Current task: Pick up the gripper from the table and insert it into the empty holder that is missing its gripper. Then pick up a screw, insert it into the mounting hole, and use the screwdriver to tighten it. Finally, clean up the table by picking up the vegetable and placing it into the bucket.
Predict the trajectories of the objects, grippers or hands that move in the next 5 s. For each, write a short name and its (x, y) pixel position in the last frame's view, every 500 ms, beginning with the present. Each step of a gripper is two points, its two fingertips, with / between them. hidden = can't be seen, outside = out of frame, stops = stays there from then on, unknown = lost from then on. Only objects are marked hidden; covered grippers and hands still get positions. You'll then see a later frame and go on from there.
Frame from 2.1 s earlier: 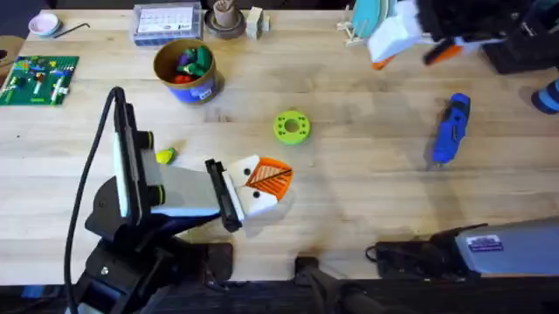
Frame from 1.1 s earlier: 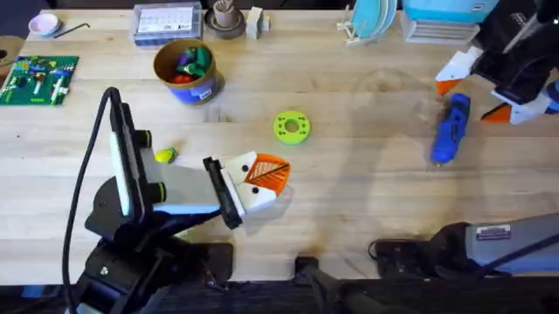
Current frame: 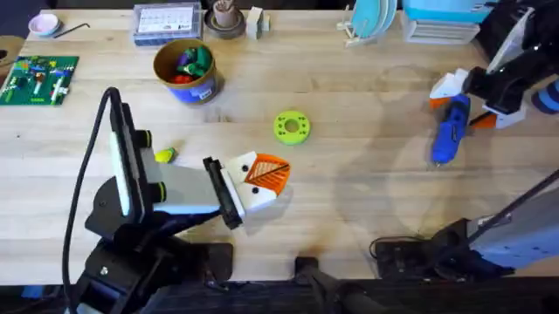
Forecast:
blue electric screwdriver: (451, 130) (451, 131) (449, 132) (468, 109) (514, 49) (513, 43) (390, 47) (320, 54) (266, 72) (247, 78) (235, 86)
right gripper: (432, 108)/(470, 125) (435, 114)/(466, 127) (438, 119)/(463, 131) (462, 88)/(486, 102) (524, 6)/(550, 13) (526, 0)/(547, 0) (397, 10)/(419, 0) (312, 30)/(331, 9) (245, 64)/(262, 32) (225, 85)/(239, 49) (211, 99)/(226, 59)

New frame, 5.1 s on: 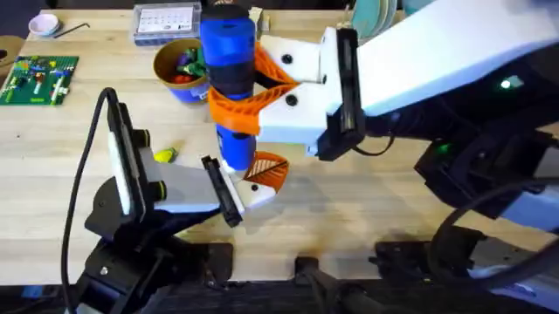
blue electric screwdriver: (232, 87) (231, 84) (231, 86) (232, 89) (232, 85) (237, 80) (236, 82) (234, 85) (234, 87) (262, 65) (301, 49)
right gripper: (209, 101)/(224, 61) (206, 97)/(222, 57) (207, 99)/(223, 59) (208, 101)/(224, 61) (209, 97)/(224, 57) (212, 91)/(227, 51) (212, 93)/(227, 53) (211, 97)/(225, 57) (210, 98)/(224, 59) (240, 62)/(260, 24) (281, 38)/(301, 8)

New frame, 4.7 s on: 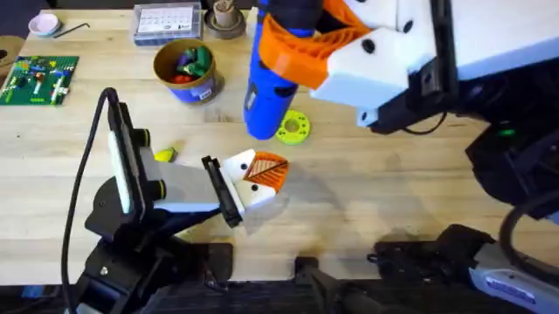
blue electric screwdriver: (281, 50) (314, 49) (346, 49) (339, 58) (333, 72) (333, 81) stops
left gripper: (287, 160)/(289, 162) (287, 160)/(289, 162) (287, 160)/(289, 162) (287, 160)/(289, 162) (287, 159)/(289, 162) (286, 159)/(288, 161) (286, 159)/(288, 161) (286, 158)/(287, 160) (282, 153)/(293, 170) (283, 154)/(292, 168) (267, 134)/(299, 180)
right gripper: (260, 38)/(283, 0) (295, 38)/(313, 13) (330, 37)/(343, 27) (320, 50)/(332, 42) (311, 68)/(323, 58) (312, 83)/(327, 67) (326, 69)/(343, 45) (365, 21)/(377, 0) (432, 40)/(480, 2) (457, 86)/(512, 6) (457, 90)/(513, 10)

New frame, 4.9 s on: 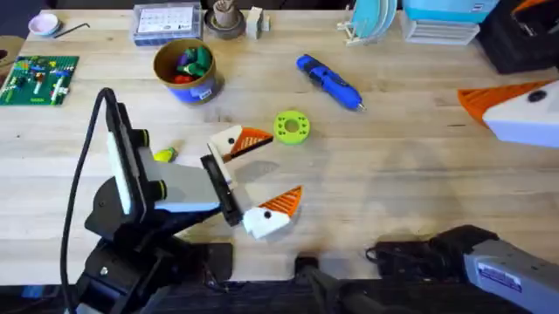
yellow toy corn: (158, 163) (158, 163) hidden (158, 163) (158, 163) (158, 163) (158, 164) (157, 165) hidden (121, 52) (155, 44)
left gripper: (273, 137)/(302, 186) (244, 120)/(285, 155) (178, 99)/(236, 113) (146, 102)/(203, 113) (123, 133)/(177, 147) (134, 154)/(179, 167) (142, 156)/(176, 167) (150, 159)/(172, 167) (137, 150)/(156, 157) (114, 58)/(134, 62) (148, 52)/(168, 49)
right gripper: (457, 90)/(513, 10) (457, 90)/(512, 10) (429, 83)/(475, 15) (420, 80)/(463, 16) (419, 76)/(463, 13) (417, 76)/(460, 14) (412, 77)/(453, 17) (407, 78)/(446, 21) stops

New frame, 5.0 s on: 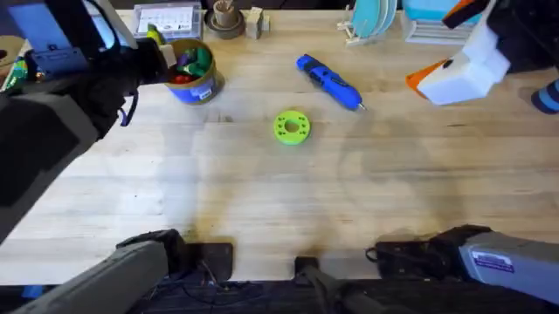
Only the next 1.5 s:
yellow toy corn: (155, 44) (166, 50) (172, 66) hidden
left gripper: (148, 52)/(168, 49) (157, 56)/(187, 49) (153, 4)/(212, 0) (175, 0)/(247, 10)

